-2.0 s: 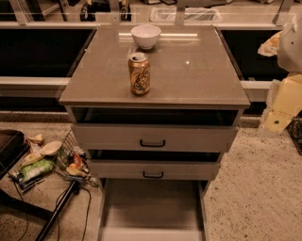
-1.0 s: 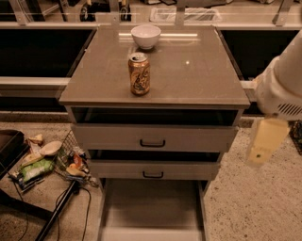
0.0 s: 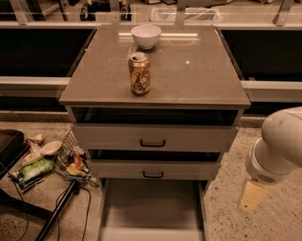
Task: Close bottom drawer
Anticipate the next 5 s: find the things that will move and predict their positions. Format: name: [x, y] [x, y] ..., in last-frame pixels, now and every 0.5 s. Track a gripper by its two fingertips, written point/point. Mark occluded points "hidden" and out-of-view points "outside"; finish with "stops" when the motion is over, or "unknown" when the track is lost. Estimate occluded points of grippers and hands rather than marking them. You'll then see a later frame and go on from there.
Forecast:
robot gripper with yellow fingers: [244, 212]/[241, 204] [234, 217]/[232, 209] [231, 225]/[229, 217] [224, 239]/[222, 232] [215, 239]/[213, 239] [209, 239]/[207, 239] [202, 239]/[200, 239] [198, 239]/[196, 239] outside outside outside

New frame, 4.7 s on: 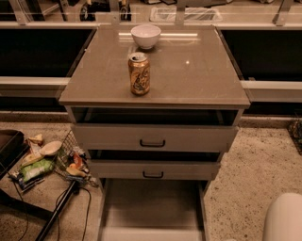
grey drawer with black handle: [152, 217] [152, 217] [152, 213] [152, 207] [152, 200] [153, 195] [153, 191] stops
robot gripper with yellow fingers: outside outside outside [170, 239]/[168, 239] [168, 239]/[165, 237] [165, 230]/[162, 226] [162, 218]/[159, 215] [160, 209]/[160, 206] [160, 205]/[160, 203] [160, 207]/[160, 201] [160, 214]/[161, 197]

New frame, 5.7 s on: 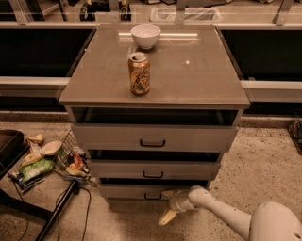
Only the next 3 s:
robot gripper with yellow fingers: [159, 225]/[163, 193] [159, 216]/[162, 195] [167, 213]/[168, 203] [181, 213]/[181, 210] [197, 221]/[197, 217] [209, 232]/[209, 227] [219, 230]/[219, 225]

